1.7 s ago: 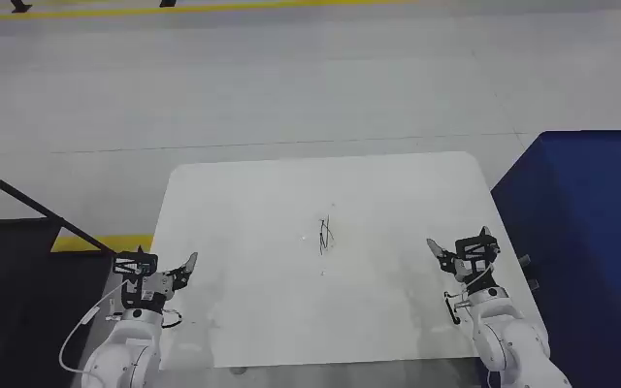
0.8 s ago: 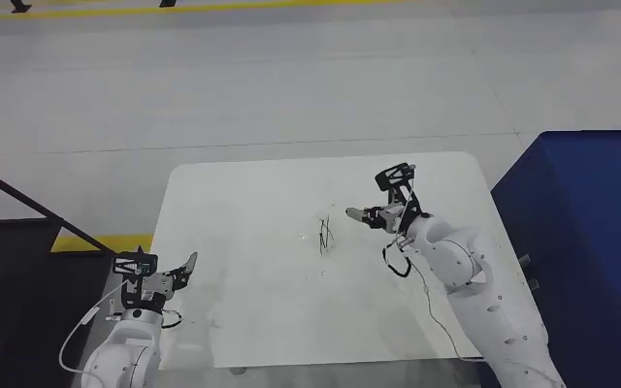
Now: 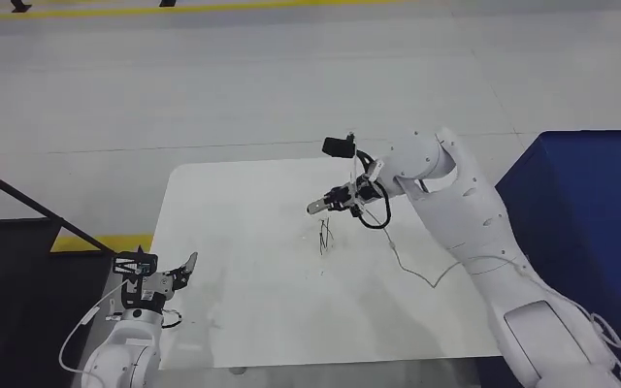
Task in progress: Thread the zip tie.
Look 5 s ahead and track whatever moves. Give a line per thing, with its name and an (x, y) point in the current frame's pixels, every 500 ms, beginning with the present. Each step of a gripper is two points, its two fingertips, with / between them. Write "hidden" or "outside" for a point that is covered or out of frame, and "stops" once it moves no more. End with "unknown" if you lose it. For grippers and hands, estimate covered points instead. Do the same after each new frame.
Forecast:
black zip tie: (321, 238) (321, 238) (321, 238) (321, 238) (322, 238) (322, 239) (322, 239) (323, 238) (324, 237) (325, 233) (323, 223)
robot's right gripper: (307, 211)/(351, 208) (295, 216)/(341, 222) (293, 230)/(336, 236) (308, 232)/(333, 233) (313, 235)/(334, 234) (317, 236)/(334, 235) (324, 235)/(327, 234) (321, 237)/(334, 235) (326, 237)/(332, 236) (326, 232)/(327, 232) (323, 224)/(324, 224)

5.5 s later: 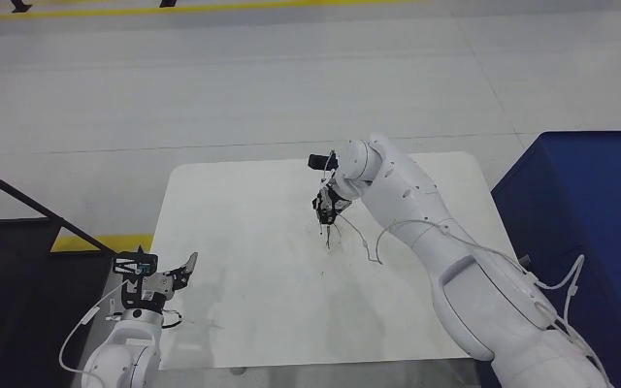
black zip tie: (320, 216) (322, 215) (343, 221) (352, 230) (343, 237) (329, 245) (324, 255) (324, 259) (326, 261) (333, 272) (344, 288)
robot's left gripper: (139, 247)/(201, 254) (139, 247)/(201, 254) (139, 247)/(201, 254) (203, 258)/(268, 282) (237, 270)/(295, 293) (284, 298)/(326, 303) (339, 284)/(347, 298) (330, 269)/(334, 283) (331, 269)/(333, 274) (336, 270)/(336, 271) (349, 285)/(349, 286)
robot's right gripper: (317, 217)/(318, 217) (320, 215)/(320, 215) (340, 221)/(340, 221) (347, 233)/(347, 233) (339, 241)/(339, 241) (328, 242)/(328, 243) (319, 255)/(319, 255) (323, 256)/(323, 256) (323, 260)/(323, 260) (323, 261)/(328, 266) (371, 247)/(360, 254)

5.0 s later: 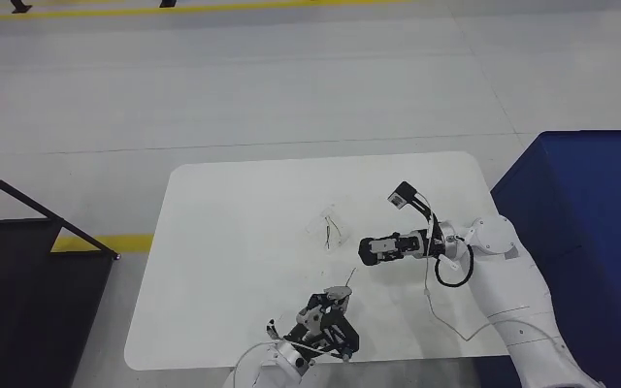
black zip tie: (344, 288) (351, 306) (364, 298) (352, 258) (354, 260) (356, 263) (358, 262) (365, 254) (375, 259) (380, 263) (382, 264)
robot's left gripper: (349, 285)/(349, 286) (355, 304)/(355, 305) (357, 293)/(357, 294) (335, 257)/(335, 257) (343, 263)/(343, 263) (342, 261)/(342, 261) (338, 259)/(339, 258) (306, 250)/(301, 239) (290, 252)/(293, 233) (290, 252)/(293, 233) (280, 246)/(291, 240)
robot's right gripper: (371, 247)/(360, 254) (368, 254)/(362, 256) (373, 248)/(361, 261) (367, 258)/(355, 267) (353, 261)/(348, 266) (347, 264)/(346, 265) (346, 263)/(346, 263) (352, 251)/(352, 251) (372, 264)/(372, 264) (372, 264)/(372, 264) (368, 271)/(367, 271)

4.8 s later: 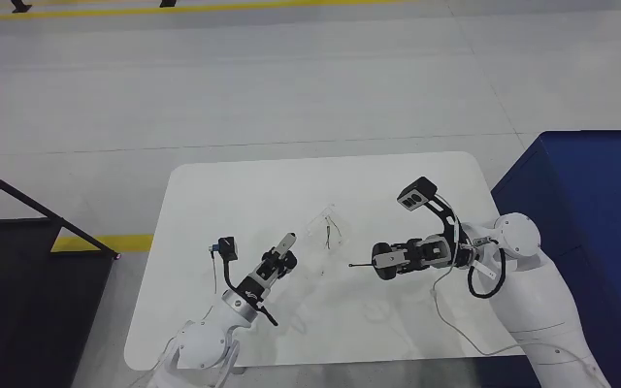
black zip tie: (380, 263) (383, 265) (365, 300) (345, 304) (333, 310) (334, 332) (325, 306) (346, 325) (353, 344) (332, 329) (312, 314)
robot's left gripper: (290, 252)/(294, 233) (270, 247)/(286, 249) stops
robot's right gripper: (372, 264)/(372, 264) (374, 267)/(374, 267) (365, 310)/(364, 310) (330, 295)/(329, 295) (308, 324)/(307, 322) (328, 360)/(327, 360) (303, 317)/(302, 317) (320, 341)/(319, 338) (349, 355)/(347, 353) outside (290, 334)/(290, 332)

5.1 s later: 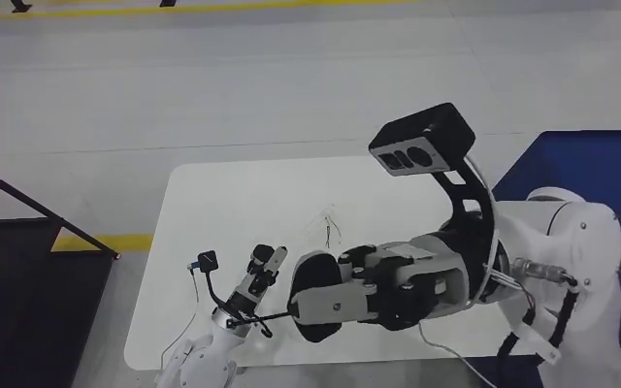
black zip tie: (308, 311) (359, 262) (410, 213) (410, 213) (423, 210) (442, 206) stops
robot's left gripper: (270, 247)/(285, 249) (270, 247)/(285, 249) (270, 247)/(285, 249) (270, 247)/(285, 249) (270, 247)/(285, 249) (277, 241)/(298, 246) (324, 192)/(387, 214) (328, 192)/(387, 212) (316, 191)/(370, 203) (315, 219)/(363, 224) (322, 225)/(347, 227)
robot's right gripper: (292, 312)/(291, 312) (385, 168)/(385, 169) (404, 212)/(404, 212) (404, 212)/(404, 212) (405, 210)/(405, 211) (436, 203)/(435, 203) stops

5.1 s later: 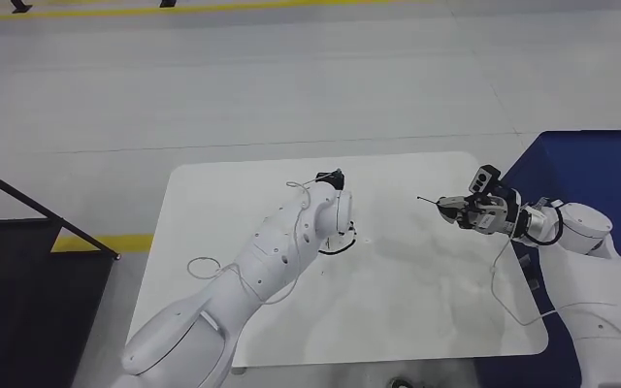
robot's left gripper: (323, 225)/(348, 228) (320, 227)/(341, 229) (320, 232)/(335, 234) (328, 233)/(329, 233) (335, 225)/(336, 225) (333, 224)/(333, 224) (329, 227)/(330, 227) (324, 227)/(336, 227) (323, 228)/(331, 229) (324, 232)/(329, 232) (329, 227)/(332, 227)

